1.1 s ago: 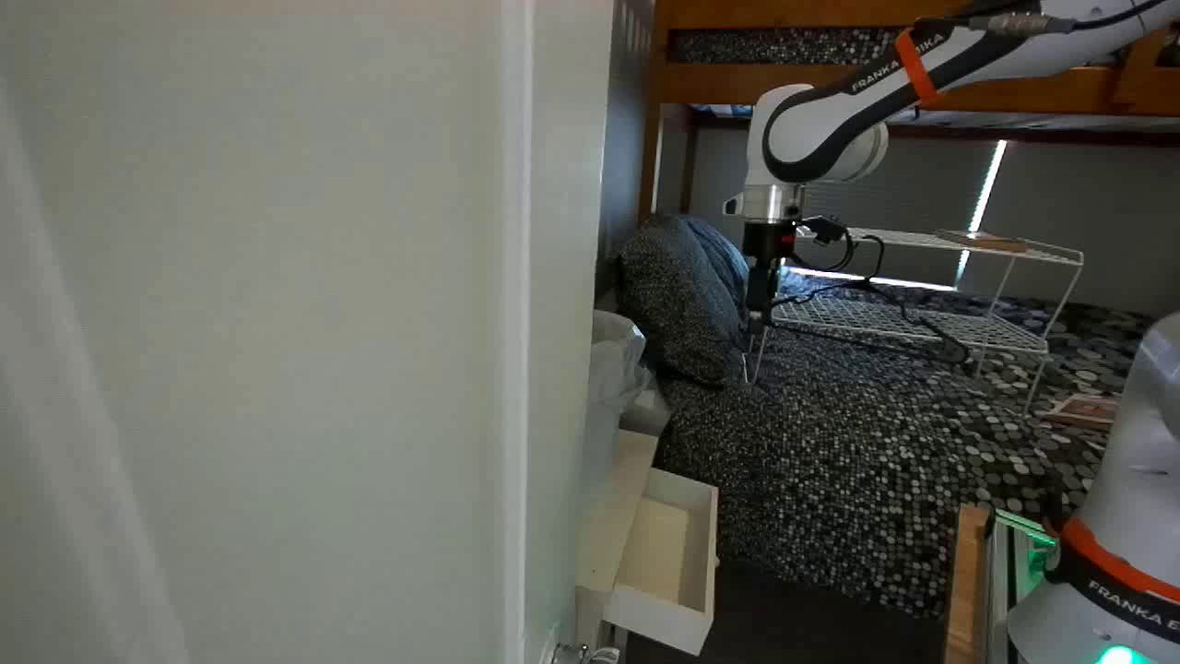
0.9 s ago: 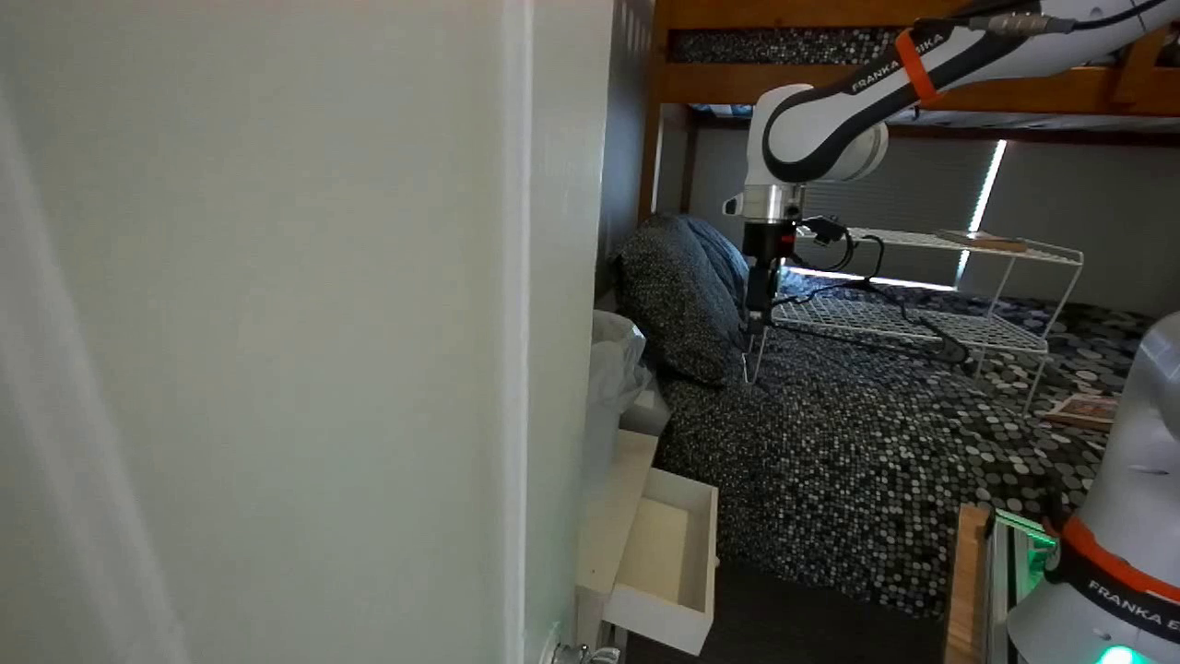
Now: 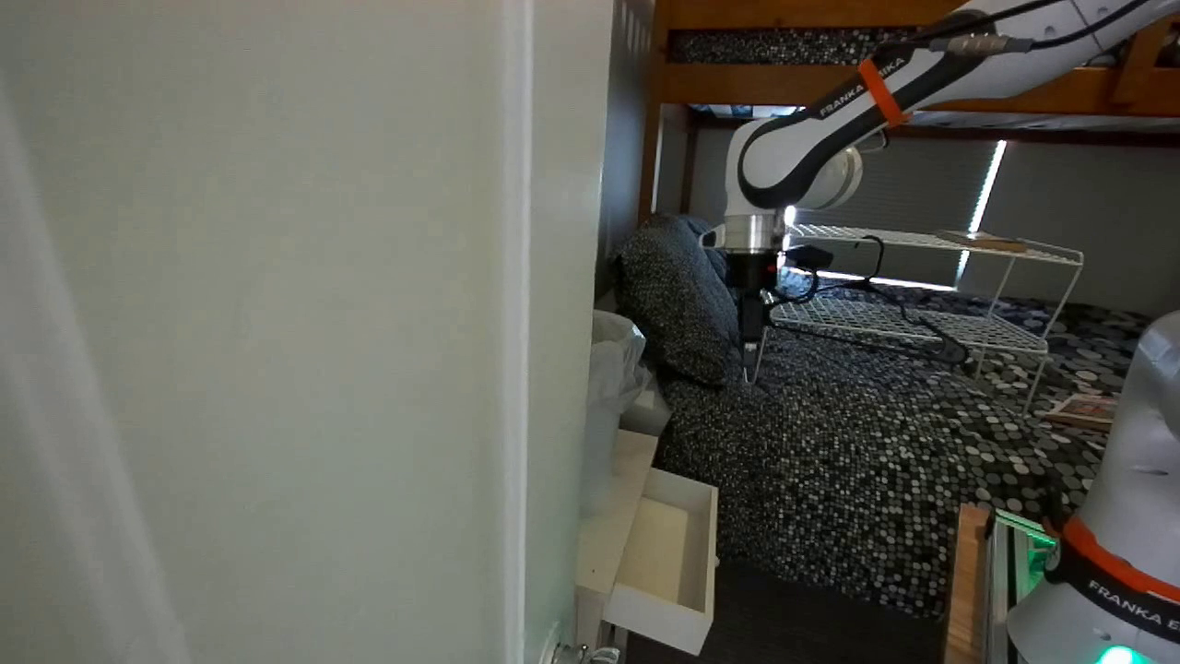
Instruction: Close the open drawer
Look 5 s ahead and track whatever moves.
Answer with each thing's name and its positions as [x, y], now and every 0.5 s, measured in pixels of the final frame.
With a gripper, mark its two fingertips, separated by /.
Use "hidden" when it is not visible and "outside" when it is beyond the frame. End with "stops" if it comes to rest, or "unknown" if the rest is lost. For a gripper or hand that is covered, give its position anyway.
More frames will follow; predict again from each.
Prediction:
white wooden drawer: [662, 559] [662, 559] [662, 559] [662, 559] [662, 559] [662, 559] [661, 559] [658, 558] [642, 552] [617, 544] [602, 539]
gripper: [747, 354]/[750, 366] [727, 451]/[738, 473] [745, 506]/[751, 533] [740, 503]/[746, 531] [743, 504]/[741, 537] [752, 530]/[747, 566] [731, 538]/[726, 576] [722, 544]/[717, 582] [697, 526]/[689, 563] [673, 509]/[665, 545] [656, 510]/[647, 544]

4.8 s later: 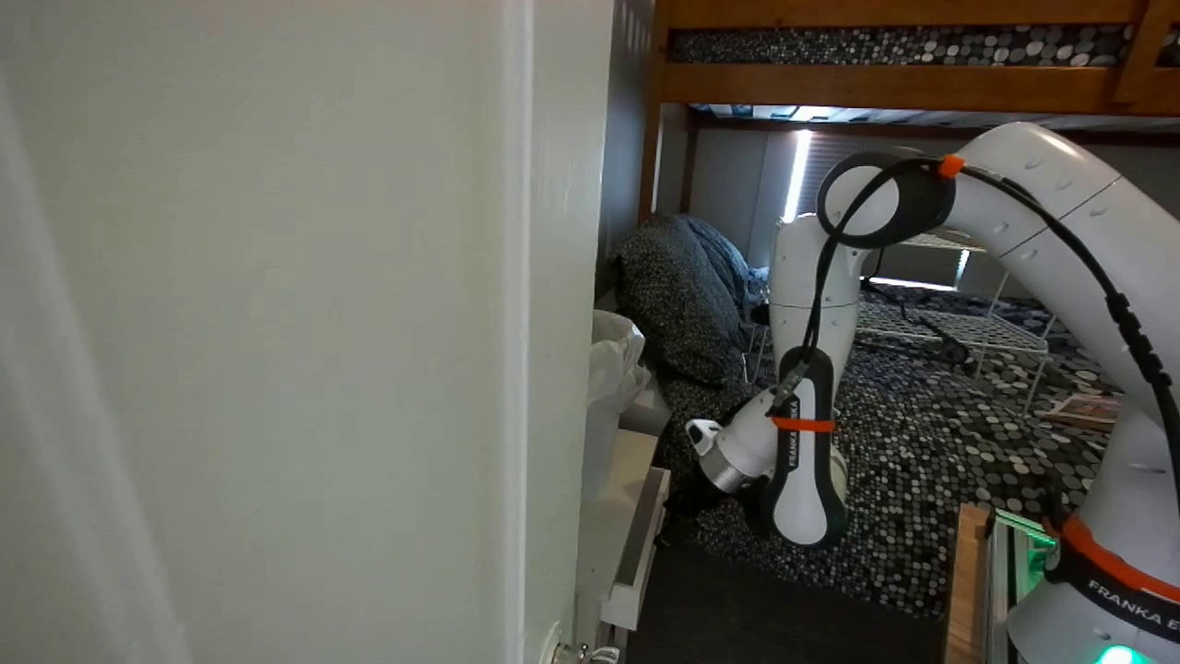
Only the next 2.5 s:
white wooden drawer: [608, 540] [593, 537] [588, 536] stops
gripper: [665, 510]/[656, 545] [649, 514]/[639, 548] [641, 510]/[631, 544] [632, 512]/[619, 543] [667, 513]/[652, 545] [700, 485]/[686, 518]

